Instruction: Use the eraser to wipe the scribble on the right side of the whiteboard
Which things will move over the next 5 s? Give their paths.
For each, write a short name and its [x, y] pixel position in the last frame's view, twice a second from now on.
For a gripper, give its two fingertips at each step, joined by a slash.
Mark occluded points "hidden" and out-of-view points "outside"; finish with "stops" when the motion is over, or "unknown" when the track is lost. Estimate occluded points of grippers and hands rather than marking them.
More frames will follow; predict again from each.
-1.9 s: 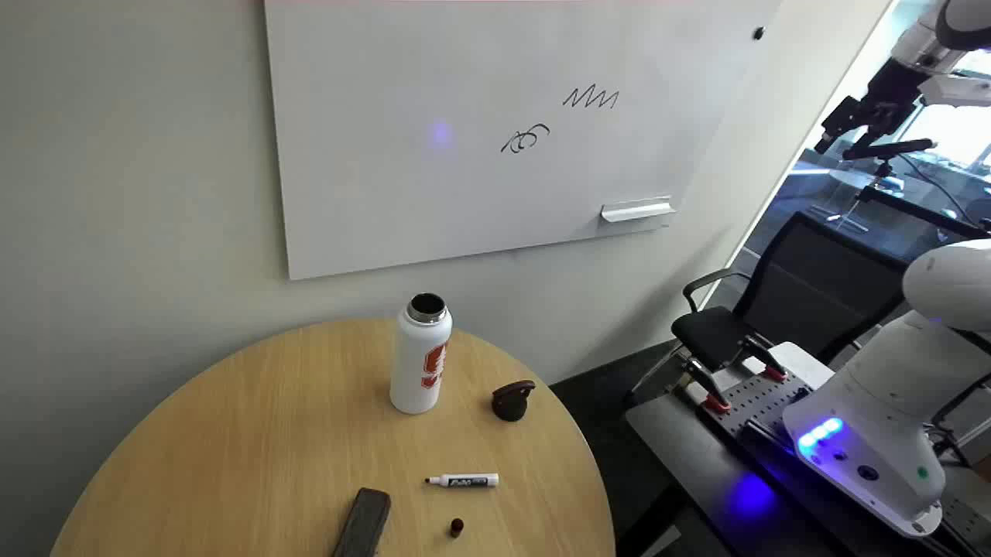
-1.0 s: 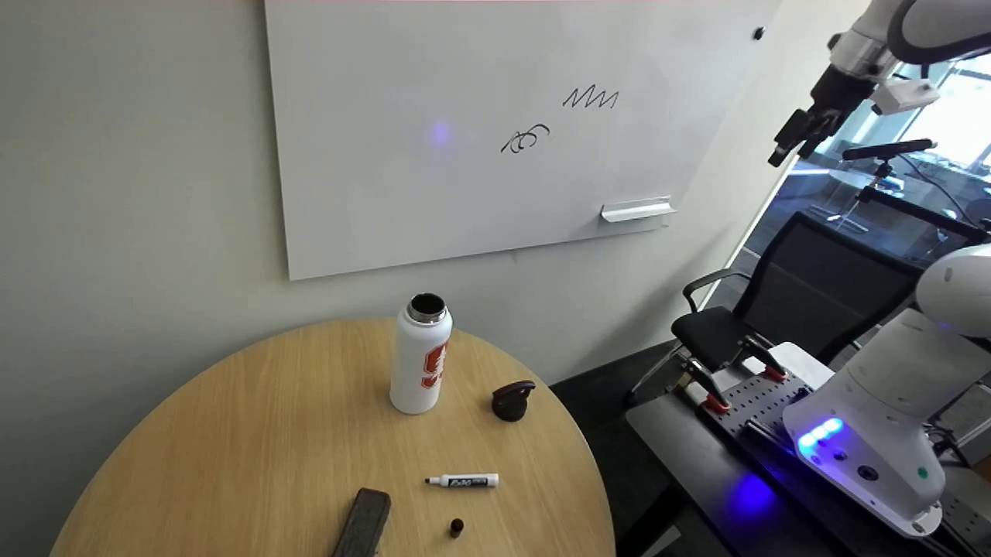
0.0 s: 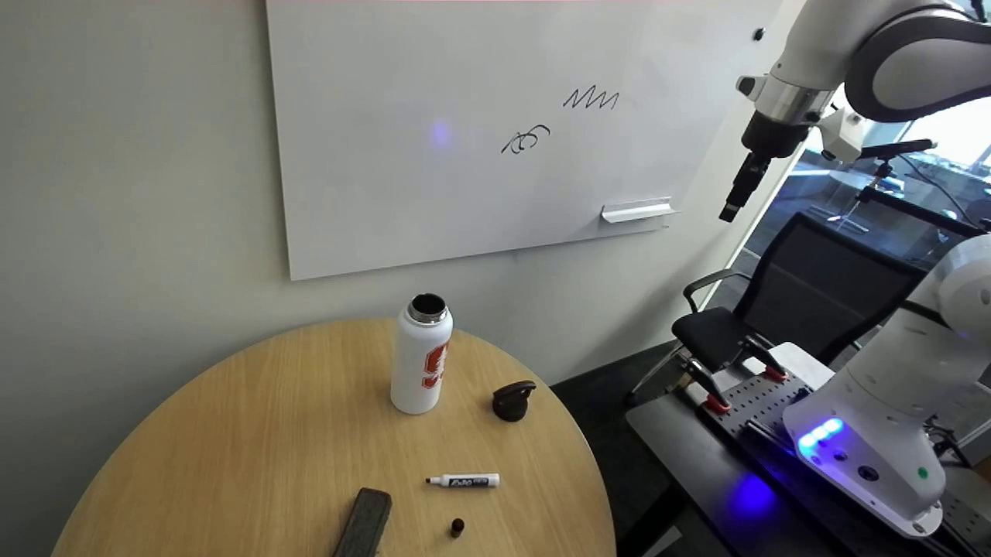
gripper: [735, 195]/[724, 218] [700, 217]/[704, 251] [634, 264]/[657, 312] [634, 264]/[657, 311] [574, 302]/[614, 356] [476, 372]/[531, 418] [408, 484]/[478, 511] [408, 484]/[478, 510] [387, 481]/[453, 505] [361, 496]/[427, 518] [344, 514]/[411, 534]

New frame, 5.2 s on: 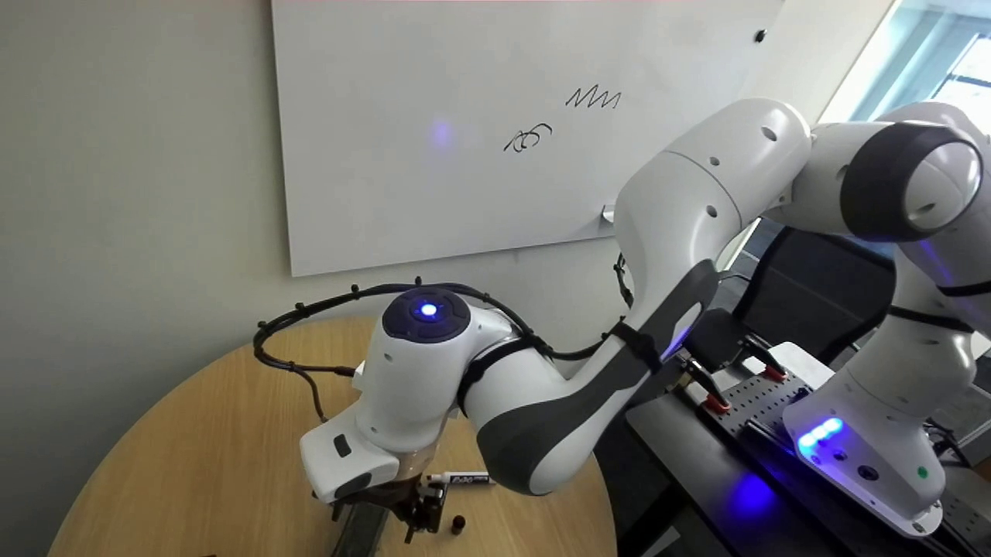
black whiteboard eraser: [361, 528] [361, 528] [361, 528] [361, 528] [361, 528] [361, 530] [348, 530] [333, 482] [349, 409] [388, 343] [426, 258]
gripper: [340, 514]/[406, 532] [337, 510]/[399, 529] [338, 511]/[399, 529] [341, 511]/[400, 528] [341, 513]/[400, 529] [345, 520]/[390, 530] [349, 519]/[383, 527] [323, 462]/[356, 479] [349, 353]/[376, 381] [378, 357]/[407, 385] [380, 259]/[395, 293]

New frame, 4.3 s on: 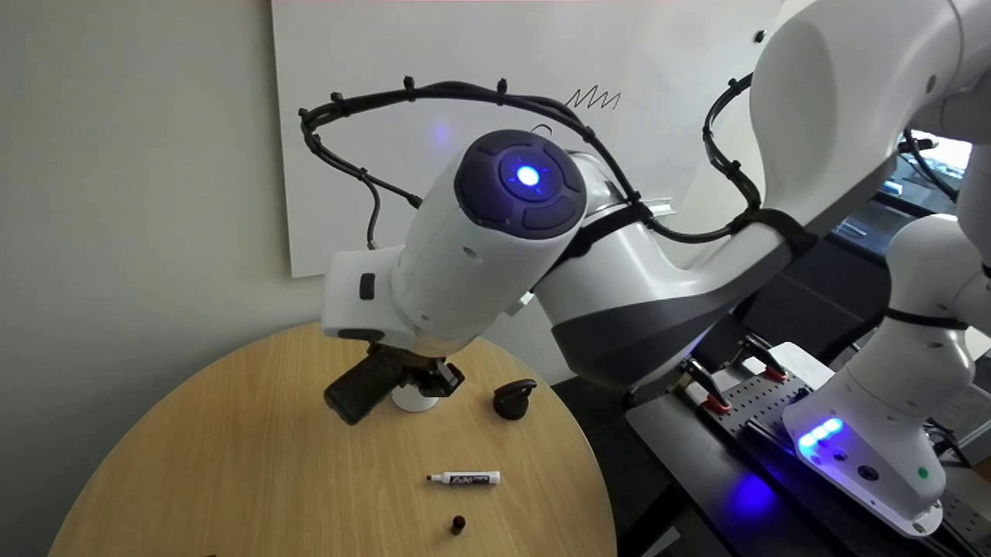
black whiteboard eraser: [370, 382] [408, 298] [446, 213] [483, 134] [489, 132] [512, 90] [523, 73] [555, 64] [588, 54] [589, 59] [590, 67]
gripper: [374, 351]/[403, 379] [374, 325]/[397, 357] [412, 184]/[418, 219] [496, 129]/[489, 160] [503, 128]/[495, 158] [521, 79]/[509, 106] [539, 69]/[525, 95] [571, 61]/[554, 80] [600, 56]/[580, 71] [599, 65]/[580, 77] [600, 74]/[581, 82]

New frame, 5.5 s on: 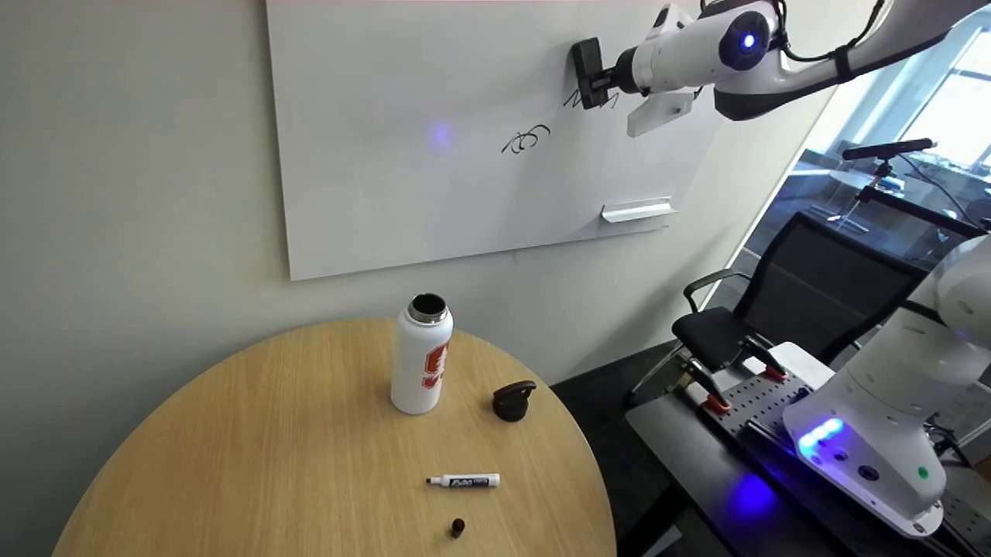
black whiteboard eraser: [588, 73] [586, 80] [582, 87] [590, 91] [597, 95] [621, 96] [620, 96] [584, 96] [555, 96] [571, 142] [584, 200]
gripper: [599, 79]/[581, 87] [597, 90]/[579, 93] [589, 98]/[571, 99] [584, 102]/[566, 103] [598, 106]/[580, 106] [629, 105]/[611, 105] [633, 105]/[614, 104] [590, 106]/[572, 107] [559, 103]/[542, 105] [580, 147]/[568, 155] [593, 206]/[587, 219]

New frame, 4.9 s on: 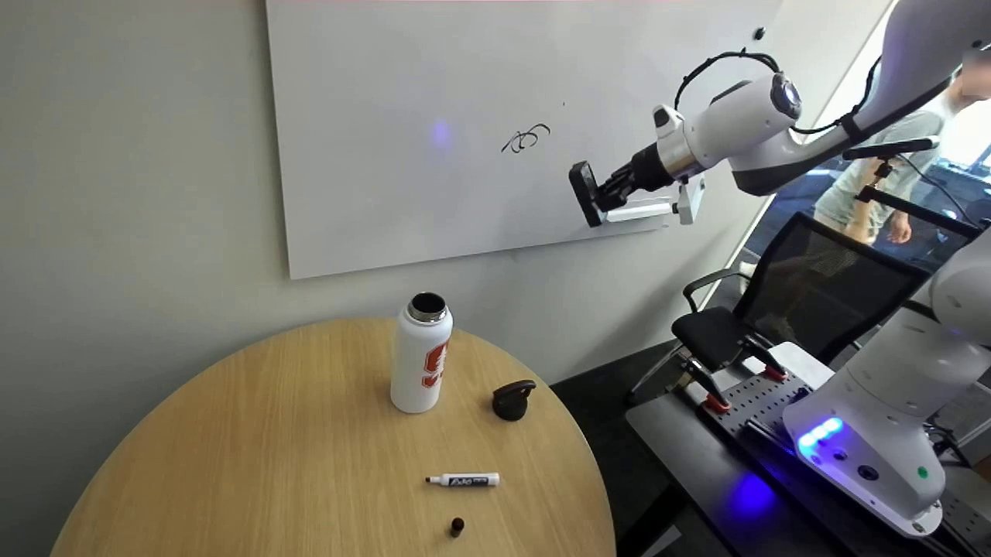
black whiteboard eraser: [587, 193] [576, 218] [561, 259] [542, 325] [547, 386] [537, 477] [519, 512] [521, 514] [532, 515] [527, 534] [526, 535]
gripper: [593, 198]/[586, 211] [592, 203]/[586, 216] [563, 257]/[564, 274] [541, 333]/[550, 357] [544, 372]/[557, 397] [548, 494]/[566, 526] [515, 495]/[532, 527] [524, 495]/[540, 525] [537, 501]/[551, 530] [539, 493]/[562, 539] [531, 478]/[558, 531]

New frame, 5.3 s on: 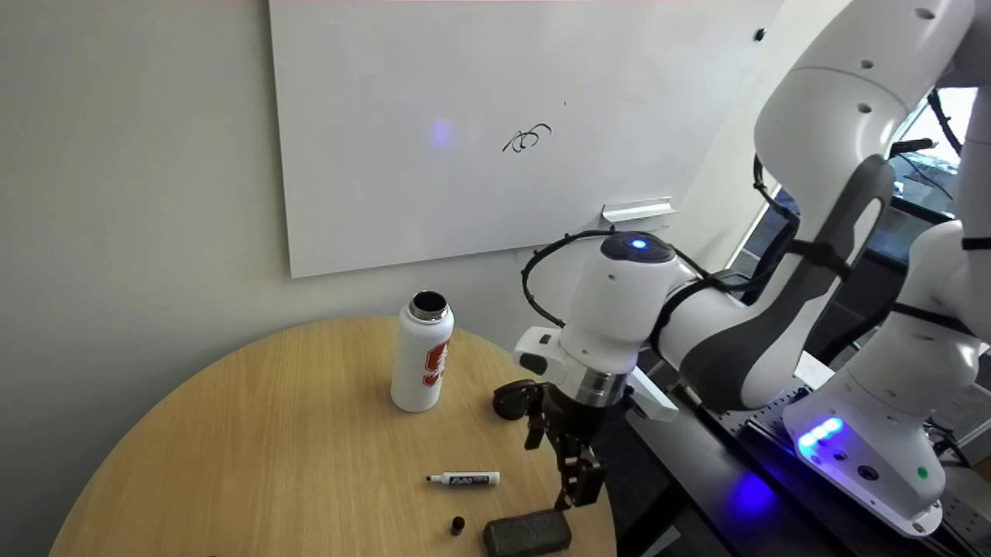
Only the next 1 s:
gripper: [531, 450]/[559, 505] [547, 369]/[577, 424] [562, 336]/[590, 392]

